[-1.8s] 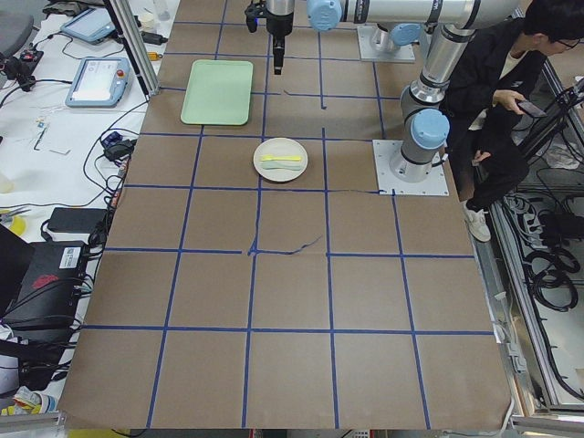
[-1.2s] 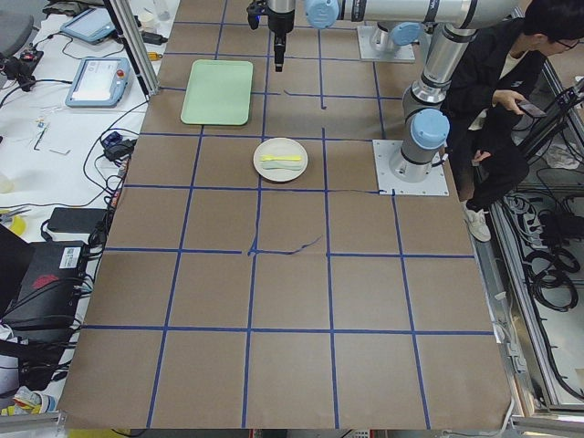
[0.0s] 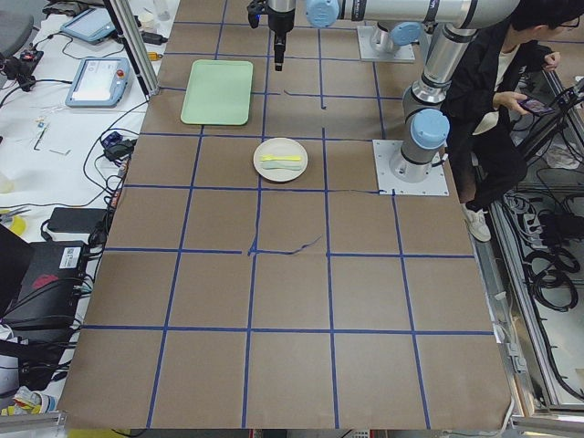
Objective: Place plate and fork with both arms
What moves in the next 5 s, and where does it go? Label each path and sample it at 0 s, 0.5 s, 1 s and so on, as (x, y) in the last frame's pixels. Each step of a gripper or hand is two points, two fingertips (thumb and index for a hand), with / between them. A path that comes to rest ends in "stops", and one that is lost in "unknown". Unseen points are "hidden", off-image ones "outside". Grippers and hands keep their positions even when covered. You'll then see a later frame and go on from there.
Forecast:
white round plate: (280, 160) (280, 160) (280, 160) (280, 160) (280, 160) (280, 160) (280, 160) (280, 160) (280, 160) (276, 154) (268, 141)
yellow plastic fork: (280, 159) (280, 159) (280, 159) (280, 159) (280, 159) (280, 159) (280, 159) (280, 159) (280, 159) (276, 153) (268, 140)
pale green spoon: (280, 166) (280, 166) (280, 166) (280, 166) (280, 166) (280, 166) (280, 166) (280, 166) (280, 166) (276, 160) (268, 147)
person's right-side hand, holding phone: (527, 97)/(528, 112) (534, 96)/(533, 112) (541, 96)/(539, 112) (548, 95)/(544, 111) (552, 98)/(547, 115) (555, 101)/(550, 118) (558, 103)/(554, 120) (561, 102)/(557, 120) outside outside outside
robot's left gripper: (279, 71)/(280, 54) (279, 71)/(280, 54) (279, 71)/(280, 54) (279, 71)/(280, 54) (279, 71)/(280, 54) (279, 71)/(280, 54) (279, 71)/(280, 54) (278, 91)/(278, 73) (276, 151)/(276, 131) (284, 184)/(283, 165) (283, 186)/(282, 179)

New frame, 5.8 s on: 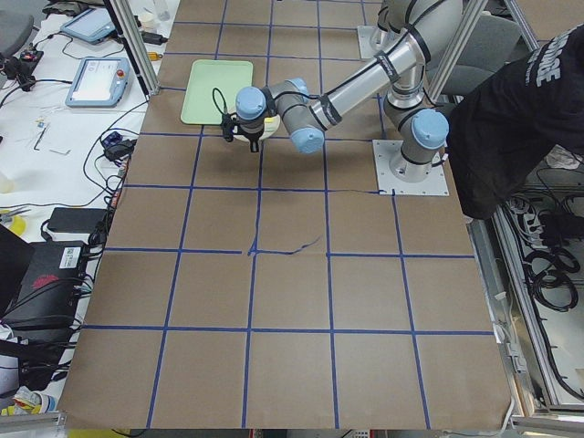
white round plate: (255, 122) (238, 107) (222, 92) stops
yellow plastic fork: (255, 120) hidden hidden hidden hidden (220, 89) stops
pale green spoon: (255, 128) hidden hidden hidden hidden (219, 94) stops
person's right-side hand, holding phone: outside outside (535, 109)/(533, 122) (532, 108)/(531, 121) (528, 107)/(529, 120) (527, 104)/(529, 117) (532, 98)/(532, 112) stops
robot's left gripper: (256, 145)/(256, 144) (227, 107)/(227, 106) (220, 105)/(220, 104) (217, 108)/(218, 94) (233, 97)/(235, 80) (262, 73)/(263, 56) (268, 71)/(269, 53) stops
robot's right gripper: (280, 3)/outside (280, 3)/outside (280, 3)/outside (280, 3)/outside (280, 3)/outside (280, 3)/outside (263, 16)/(265, 3) (228, 57)/(231, 45) (222, 79)/(226, 69) (225, 87)/(229, 79) (227, 91)/(229, 83)

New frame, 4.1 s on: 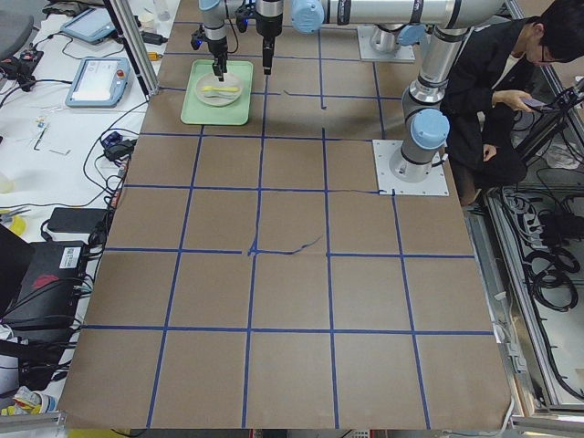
yellow plastic fork: (220, 89) (220, 89) (220, 89) (220, 88) (221, 87) (221, 86) (221, 86) (221, 86) (221, 86) (222, 81) (224, 74)
robot's right gripper: (224, 82)/(227, 74) (226, 88)/(229, 80) (227, 92)/(230, 84) (229, 93)/(231, 87) (229, 91)/(230, 88) (228, 86)/(229, 83) (228, 81)/(229, 79) (227, 85)/(229, 82) (227, 90)/(229, 86) (228, 90)/(229, 87) (225, 79)/(226, 76)

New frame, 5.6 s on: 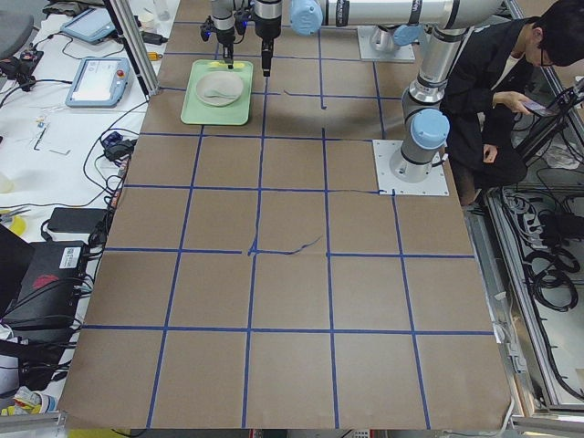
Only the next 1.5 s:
robot's right gripper: (234, 70)/(234, 67) (233, 71)/(234, 68) (246, 43)/(248, 32) (275, 9)/outside

